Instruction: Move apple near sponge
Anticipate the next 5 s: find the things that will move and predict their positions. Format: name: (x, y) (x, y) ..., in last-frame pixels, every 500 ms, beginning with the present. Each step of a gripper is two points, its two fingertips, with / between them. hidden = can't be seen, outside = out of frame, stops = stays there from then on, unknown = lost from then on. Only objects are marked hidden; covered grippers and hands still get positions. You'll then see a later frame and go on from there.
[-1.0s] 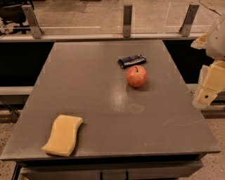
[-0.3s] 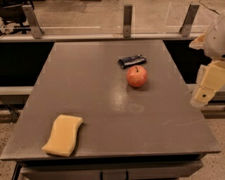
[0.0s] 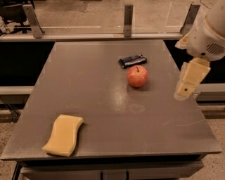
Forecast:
red apple: (137, 76) (137, 76) (137, 76) (137, 76) (135, 76) (116, 77) (96, 79) (90, 86) (89, 94) (92, 100) (92, 101)
robot gripper: (180, 98)/(176, 46) (158, 89)/(161, 46) (142, 86)/(148, 49) (135, 84)/(139, 61) (131, 84)/(134, 65) (113, 85)/(115, 66) (96, 89)/(94, 68) (91, 96)/(86, 74) (91, 105)/(83, 81) (94, 112)/(85, 87) (95, 113)/(85, 88)

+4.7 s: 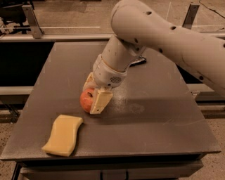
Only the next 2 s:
robot gripper: (95, 112)/(85, 88) (95, 113)/(85, 89) (97, 116)/(84, 86) (100, 120)/(83, 81) (103, 124)/(82, 77)

